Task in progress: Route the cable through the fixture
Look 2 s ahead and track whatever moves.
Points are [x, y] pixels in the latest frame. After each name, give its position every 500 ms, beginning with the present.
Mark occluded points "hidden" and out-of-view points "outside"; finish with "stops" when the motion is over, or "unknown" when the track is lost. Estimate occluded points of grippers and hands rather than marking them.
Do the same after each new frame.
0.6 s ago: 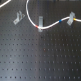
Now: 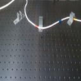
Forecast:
white cable with colored bands: [37, 27] [36, 26] [36, 27] stops

